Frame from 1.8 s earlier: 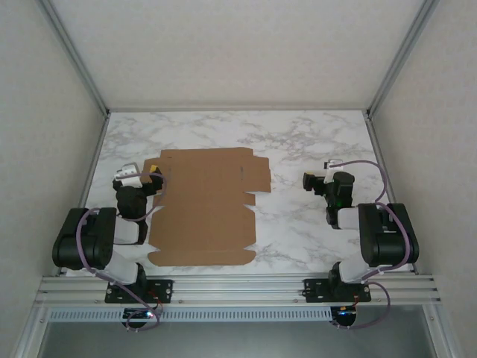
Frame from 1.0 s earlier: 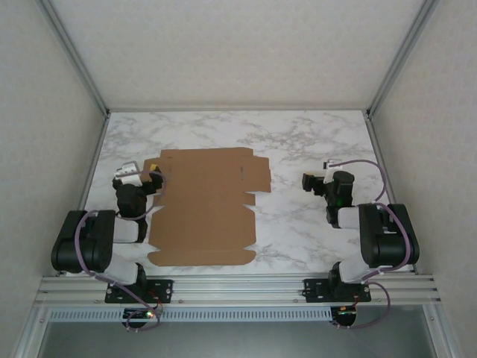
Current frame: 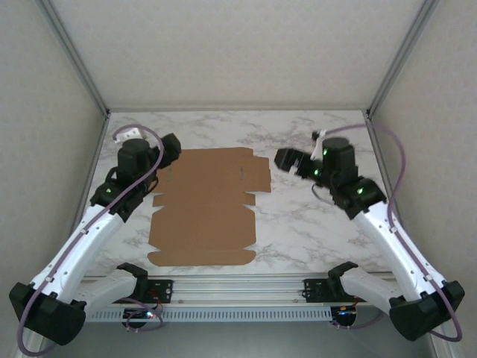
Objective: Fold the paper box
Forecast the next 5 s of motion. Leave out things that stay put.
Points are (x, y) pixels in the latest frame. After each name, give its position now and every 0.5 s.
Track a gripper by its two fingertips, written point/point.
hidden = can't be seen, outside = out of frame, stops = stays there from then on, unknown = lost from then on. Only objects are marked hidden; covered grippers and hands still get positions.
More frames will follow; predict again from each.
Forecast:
brown cardboard box blank: (203, 203) (203, 203) (203, 203) (205, 198) (205, 196) (205, 194) (205, 192) (204, 189) (203, 186) (202, 184) (200, 183)
robot's left gripper: (145, 151)/(170, 138) (170, 207)/(191, 194) (174, 207)/(193, 193) (172, 211)/(191, 198) (171, 218)/(189, 205) (174, 217)/(191, 205) (175, 216)/(192, 204) (177, 214)/(193, 203) (179, 212)/(195, 202) stops
robot's right gripper: (278, 154)/(301, 161) (256, 188)/(269, 201) (247, 186)/(255, 201) (250, 173)/(254, 183) (252, 168)/(255, 178) (250, 173)/(255, 186) (248, 163)/(253, 177) (250, 156)/(257, 171) (251, 148)/(255, 160) (248, 147)/(250, 158) (244, 151)/(247, 160)

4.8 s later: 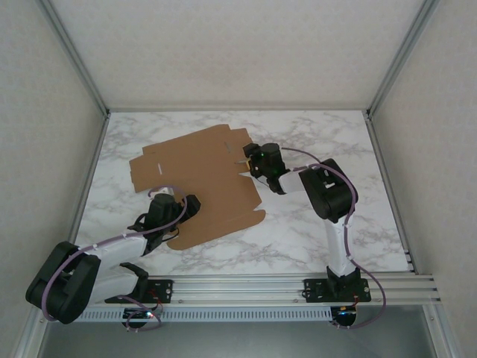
brown cardboard box blank: (201, 183) (198, 181) (196, 179) (194, 178) (195, 177) (198, 180) (199, 181) (201, 181) (215, 182) (246, 183) (276, 183)
robot's left gripper: (179, 212)/(195, 201) (179, 211)/(195, 201) (180, 210)/(196, 201) (180, 210)/(195, 201) (181, 209)/(196, 200) (173, 211)/(191, 199) (162, 193)/(182, 179) (149, 155)/(167, 136) (149, 148)/(166, 130) (188, 149)/(207, 139) (195, 170)/(212, 158)
robot's right gripper: (244, 149)/(247, 161) (242, 148)/(244, 156) (234, 143)/(236, 149) (233, 148)/(234, 151) (232, 147)/(232, 147) (243, 152)/(243, 152) (256, 143)/(259, 148) (223, 173)/(236, 178) (249, 187)/(264, 192) (285, 176)/(302, 183) (279, 154)/(296, 160)

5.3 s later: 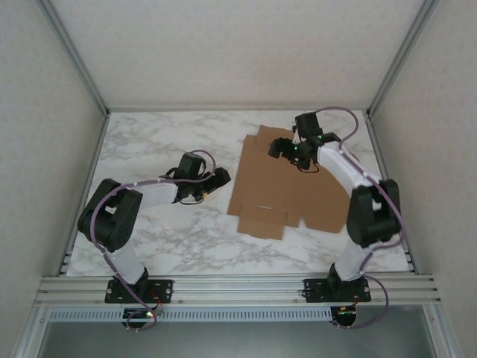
brown cardboard box blank: (294, 183) (297, 184) (299, 185) (299, 185) (299, 182) (302, 179) (307, 174) (307, 173) (305, 172) (304, 169) (269, 140)
robot's left gripper: (210, 191)/(227, 180) (232, 196)/(251, 189) (242, 202)/(259, 196) (241, 202)/(258, 196) (241, 202)/(257, 196) (224, 202)/(239, 189) (230, 202)/(235, 182) (227, 186)/(233, 169) (247, 187)/(252, 172) (251, 175)/(251, 173) (228, 148)/(228, 148)
robot's right gripper: (273, 154)/(293, 162) (285, 203)/(305, 211) (279, 223)/(295, 234) (278, 224)/(288, 232) (281, 219)/(284, 222) (284, 218)/(285, 218) (287, 197)/(287, 198) (287, 194)/(287, 196) (287, 197)/(287, 198) (287, 199)/(287, 200) (297, 188)/(306, 202)

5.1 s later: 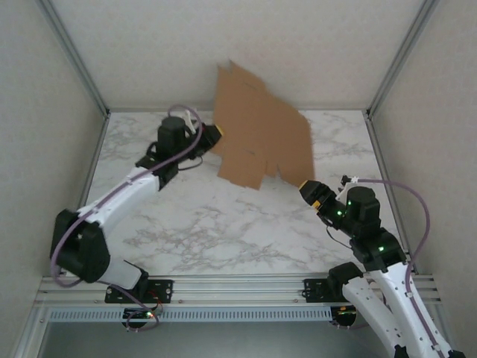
brown cardboard box blank: (261, 133) (159, 71) (191, 106) (224, 141) (237, 155) (237, 155) (235, 160) (228, 184) (238, 205) (238, 205) (238, 201)
robot's left gripper: (220, 132)/(220, 131) (161, 79)/(164, 78) (253, 142)/(256, 144) (262, 175)/(282, 181) (201, 160)/(218, 154) (186, 167)/(202, 161) (188, 168)/(204, 163) (192, 170)/(208, 166) (199, 205)/(211, 199) (203, 207)/(213, 201) (216, 197)/(219, 195)
robot's right gripper: (301, 186)/(312, 199) (301, 186)/(317, 198) (314, 189)/(334, 202) (332, 186)/(353, 201) (282, 178)/(302, 189) (282, 158)/(292, 170) (282, 166)/(283, 166) (272, 185)/(272, 185) (283, 190)/(283, 190) (281, 193)/(281, 193) (285, 183)/(285, 182)

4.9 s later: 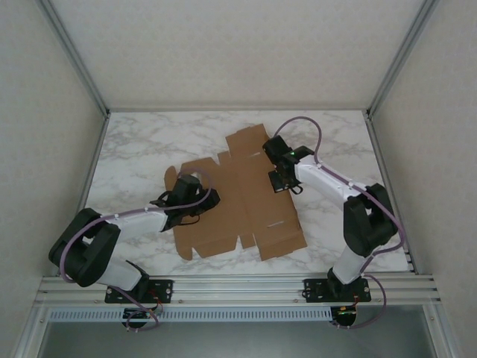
brown cardboard box blank: (238, 201) (236, 200) (231, 198) (224, 196) (218, 198) (217, 200) (220, 200) (227, 199) (235, 196) stops
robot's left gripper: (210, 200)/(217, 196) (234, 198)/(234, 198) (236, 198)/(236, 198) (236, 198)/(236, 198) (235, 197)/(235, 197) (235, 197)/(235, 197) (228, 199)/(228, 199) (217, 204)/(217, 204) (213, 206)/(214, 206) (213, 206)/(213, 206) (213, 199)/(214, 199)
robot's right gripper: (285, 183)/(285, 183) (283, 184)/(283, 184) (279, 182)/(279, 182) (256, 177)/(257, 177) (234, 174)/(236, 174) (223, 179)/(225, 179) (223, 180)/(225, 180) (233, 178)/(235, 177) (267, 169)/(268, 168) (263, 166)/(264, 165) (251, 167)/(251, 166)

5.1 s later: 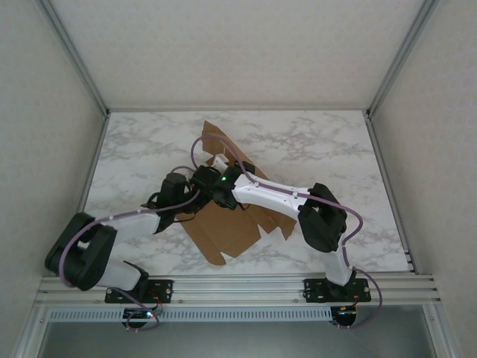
brown cardboard box blank: (233, 198) (229, 198) (226, 197) (224, 196) (223, 195) (225, 193) (227, 196) (229, 200) stops
robot's left gripper: (212, 195)/(214, 192) (213, 171)/(216, 163) (209, 158)/(211, 148) (213, 146)/(214, 137) (218, 142)/(219, 140) (219, 143)/(219, 143) (222, 149)/(222, 149) (222, 155)/(223, 154) (228, 160)/(229, 156) stops
robot's right gripper: (251, 167)/(251, 166) (247, 163)/(248, 162) (245, 164)/(246, 163) (246, 164)/(246, 163) (243, 165)/(244, 164) (235, 176)/(249, 159) (252, 170)/(271, 163) (250, 180)/(261, 177) (249, 181)/(258, 179) (249, 182)/(261, 179) (257, 176)/(272, 173)

